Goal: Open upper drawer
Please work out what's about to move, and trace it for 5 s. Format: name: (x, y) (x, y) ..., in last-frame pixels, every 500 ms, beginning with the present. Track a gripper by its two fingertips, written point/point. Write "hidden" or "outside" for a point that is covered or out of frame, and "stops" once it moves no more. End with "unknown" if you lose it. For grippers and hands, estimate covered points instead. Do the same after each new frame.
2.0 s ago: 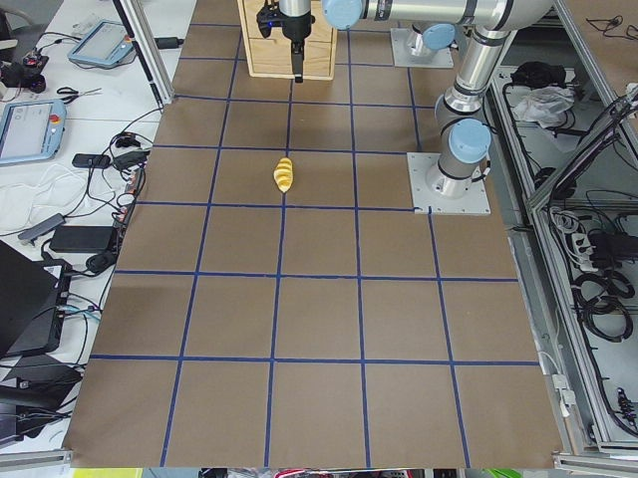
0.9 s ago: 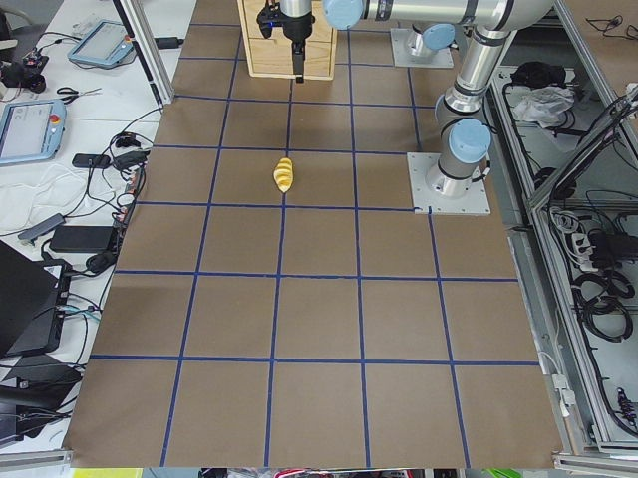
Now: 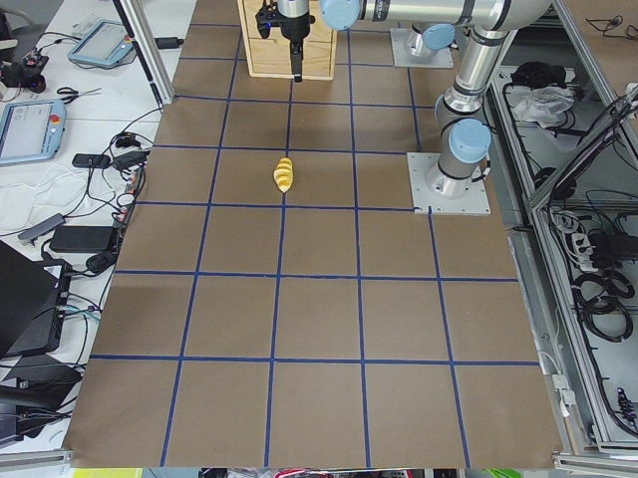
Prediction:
black gripper: (298, 82)/(298, 77) (293, 80)/(293, 75) (289, 71)/(289, 66) (286, 59)/(286, 55) (285, 51)/(285, 47) stops

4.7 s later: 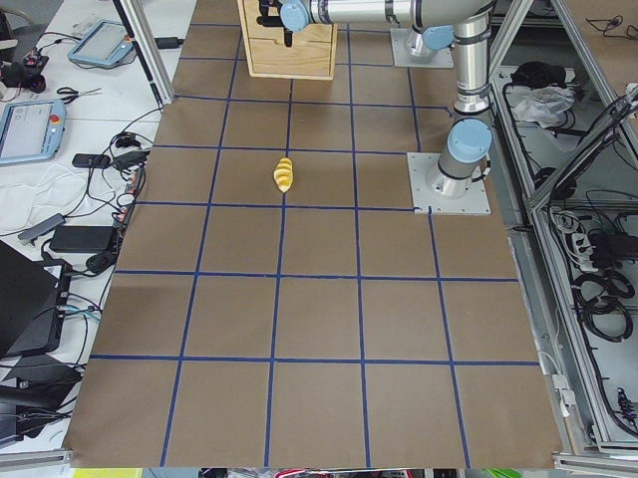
wooden drawer with black handle: (288, 15) (288, 15) (288, 15) (288, 16) (288, 18) (287, 20) (287, 23) (287, 26) stops
black gripper: (288, 47)/(288, 43) (287, 47)/(287, 43) (287, 48)/(287, 44) (286, 49)/(286, 45) (284, 51)/(284, 47) (281, 54)/(281, 50) (278, 57)/(278, 53) (275, 60)/(275, 56) (275, 62)/(275, 58) stops

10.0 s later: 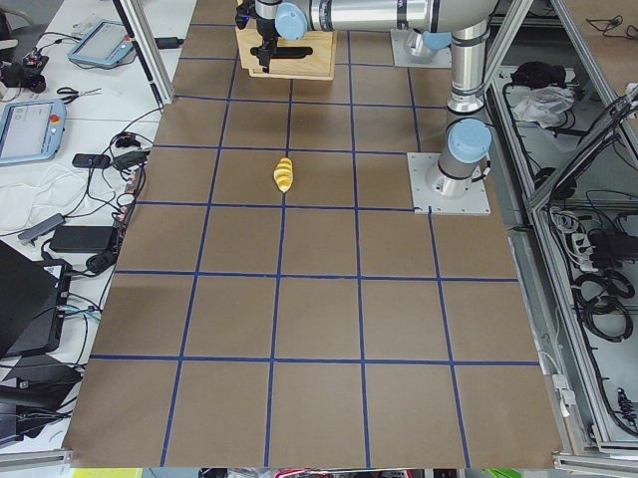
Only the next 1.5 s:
black gripper: (265, 73)/(265, 68) (272, 72)/(272, 67) (279, 72)/(279, 67) (289, 82)/(289, 77)

